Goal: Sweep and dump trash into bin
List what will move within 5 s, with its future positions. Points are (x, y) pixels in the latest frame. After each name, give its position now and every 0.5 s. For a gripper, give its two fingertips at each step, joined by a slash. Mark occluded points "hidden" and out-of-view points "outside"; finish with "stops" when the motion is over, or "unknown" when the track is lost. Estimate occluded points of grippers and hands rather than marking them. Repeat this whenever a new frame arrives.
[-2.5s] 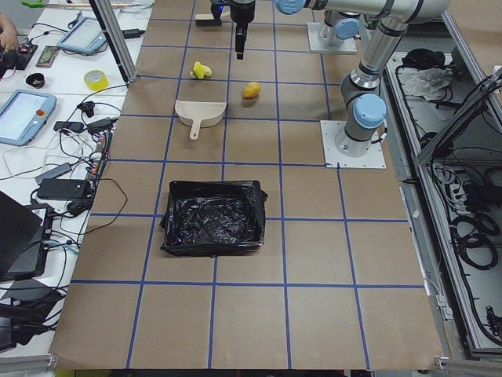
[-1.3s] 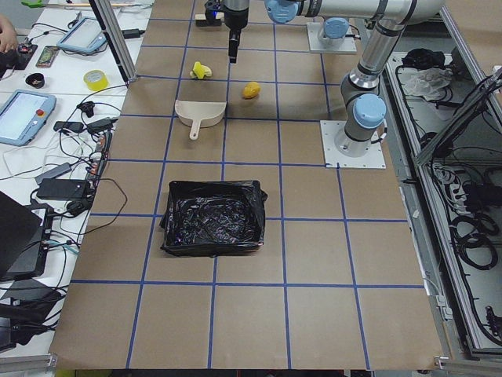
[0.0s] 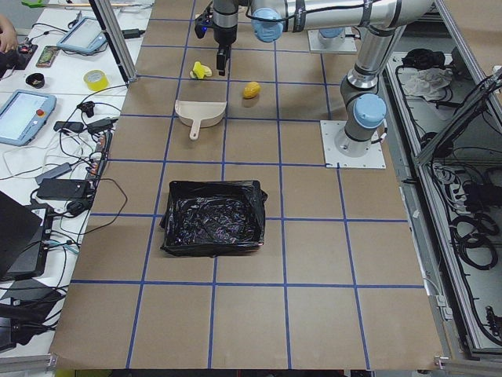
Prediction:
hand brush with black bristles: (217, 19) (216, 18) (216, 17) (216, 17) (215, 21) (214, 25) (215, 33) (215, 42) (216, 52) hidden hidden
robot's left gripper: (222, 76)/(226, 60) (200, 100)/(213, 87) (187, 118)/(206, 111) (188, 128)/(208, 121) (185, 130)/(204, 126) (188, 132)/(206, 128) (194, 131)/(201, 130) (195, 128)/(202, 127) stops
robot's right gripper: (237, 21)/(234, 13) (236, 20)/(233, 13) (235, 18)/(234, 15) (234, 13)/(233, 10) (233, 14)/(233, 10) (233, 25)/(233, 22) (234, 38)/(234, 34) (231, 51)/(232, 47) (232, 56)/(233, 52) (234, 67)/(235, 63) (232, 78)/(232, 74)

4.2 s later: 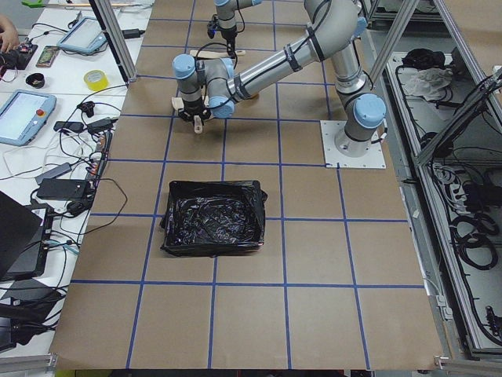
beige dustpan: (198, 110) (198, 110) (198, 109) (200, 110) (206, 112) (212, 114) (220, 116) (231, 117) (239, 117) stops
hand brush with black bristles: (217, 55) hidden hidden hidden hidden hidden (244, 49) hidden hidden hidden hidden
robot's left gripper: (196, 125)/(203, 124) (197, 125)/(204, 124) (197, 125)/(204, 124) (197, 125)/(204, 124) (197, 124)/(204, 123) (201, 128)/(209, 128) (216, 133)/(223, 133) (231, 134)/(238, 134) (236, 133)/(244, 133) stops
robot's right gripper: (234, 60)/(234, 56) (234, 71)/(234, 67) (230, 82)/(231, 78) (230, 90)/(231, 87) (228, 90)/(229, 87) (238, 65)/(238, 61) (266, 51)/(267, 47) (283, 59)/(285, 56) (289, 68)/(291, 64) (283, 78)/(284, 74) (272, 90)/(273, 87)

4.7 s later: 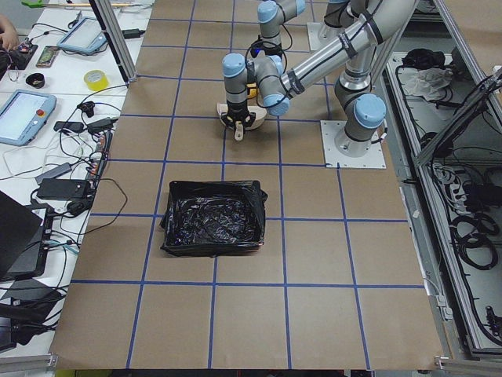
beige dustpan: (242, 117) (242, 117) (242, 117) (239, 117) (234, 119) (228, 122) (223, 127) (219, 152) (216, 176) (220, 198) (229, 219)
hand brush with black bristles: hidden hidden (240, 94) (239, 87) (233, 68) (226, 43) (219, 21) (218, 17) (217, 13) stops
yellow sponge: hidden hidden hidden hidden hidden hidden (216, 129) (217, 156) (219, 183) (218, 203) (217, 220)
pale croissant piece: hidden hidden hidden hidden hidden hidden (212, 125) (210, 151) (208, 177) (210, 199) (214, 219)
orange bread roll: (251, 90) (249, 98) (247, 105) (245, 106) hidden hidden hidden hidden hidden hidden (252, 204)
robot's left gripper: (237, 133)/(244, 133) (237, 133)/(244, 133) (237, 133)/(244, 133) (235, 134)/(243, 134) (234, 134)/(242, 134) (232, 140)/(239, 139) (226, 147)/(234, 146) (223, 163)/(231, 159) (238, 198)/(246, 193) (246, 234)/(255, 228) (241, 246)/(251, 242)
robot's right gripper: (277, 83)/(279, 80) (268, 96)/(269, 93) (263, 99)/(264, 96) (263, 91)/(264, 87) (264, 86)/(264, 83) (252, 68)/(252, 64) (239, 22)/(240, 18) (234, 8)/(234, 5) (233, 12)/(233, 9) stops

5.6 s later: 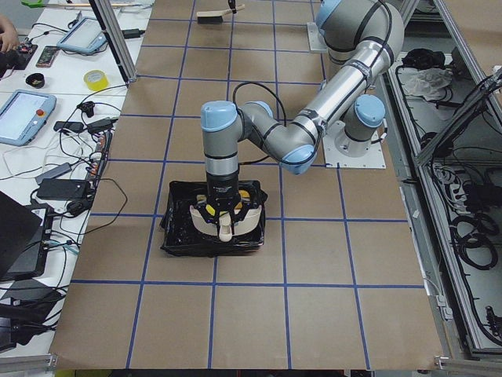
beige dustpan: (226, 219) (220, 218) (215, 210) (214, 206) (213, 204) (210, 176) (204, 145) (198, 116) (197, 107) (199, 111) (202, 116)
yellow sponge: (212, 209) (217, 207) hidden hidden (192, 221) (194, 208) (201, 198) (208, 191) stops
pale croissant piece: hidden (206, 199) hidden hidden hidden (214, 189) (214, 183) (213, 175) stops
orange bread roll: (242, 197) hidden (217, 219) (218, 219) (219, 220) (222, 205) (225, 192) (229, 181) stops
bin with black liner: (214, 218) (214, 218) (214, 218) (214, 218) (214, 218) (218, 206) (223, 195) (227, 186) stops
robot's left gripper: (220, 234)/(232, 234) (213, 227)/(225, 228) (205, 204)/(217, 206) (209, 200)/(221, 202) (202, 205)/(213, 208) (197, 189)/(207, 192) (193, 162)/(203, 163) (193, 139)/(202, 140) (196, 129)/(204, 129) (199, 134)/(206, 134) (198, 136)/(206, 136)
robot's right gripper: (235, 15)/(235, 12) (235, 16)/(235, 12) (235, 16)/(235, 9) (228, 4)/outside outside outside outside stops

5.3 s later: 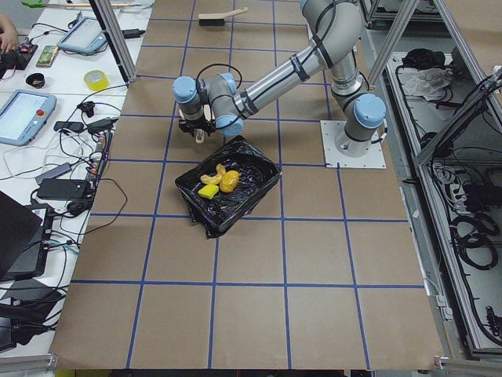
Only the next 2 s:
robot's left gripper: (196, 135)/(208, 135) (191, 117)/(212, 116) (196, 95)/(216, 88) (213, 79)/(229, 67) (228, 70)/(238, 54)

